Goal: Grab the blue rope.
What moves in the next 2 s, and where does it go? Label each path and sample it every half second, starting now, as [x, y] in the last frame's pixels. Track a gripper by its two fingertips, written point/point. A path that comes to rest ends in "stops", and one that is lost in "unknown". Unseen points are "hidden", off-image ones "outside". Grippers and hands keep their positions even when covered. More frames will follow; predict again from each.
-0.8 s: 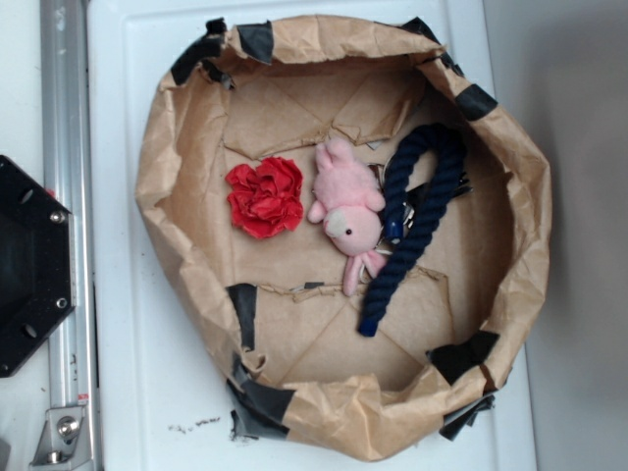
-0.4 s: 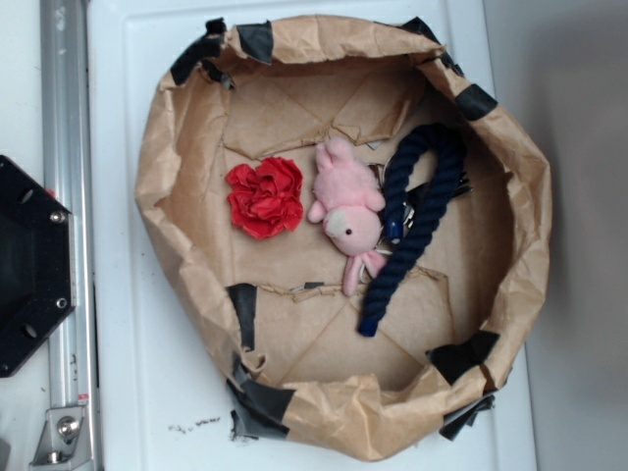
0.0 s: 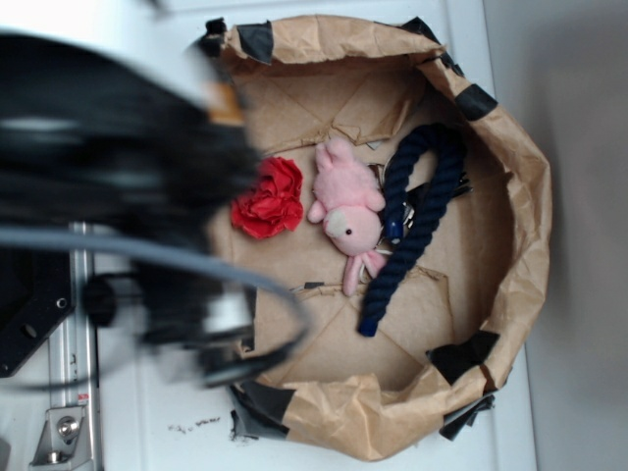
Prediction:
dark blue rope: [416, 211] [416, 211] [416, 211] [428, 231] [365, 270]
keys on a wire ring: [420, 194] hidden hidden [424, 179] [428, 194]
pink plush bunny: [347, 208] hidden [347, 208] [335, 214] hidden
black robot gripper: [224, 186]/[218, 270] [401, 195]/[394, 272] [435, 204]/[430, 268] [428, 221]/[425, 258] [368, 242]/[365, 278]

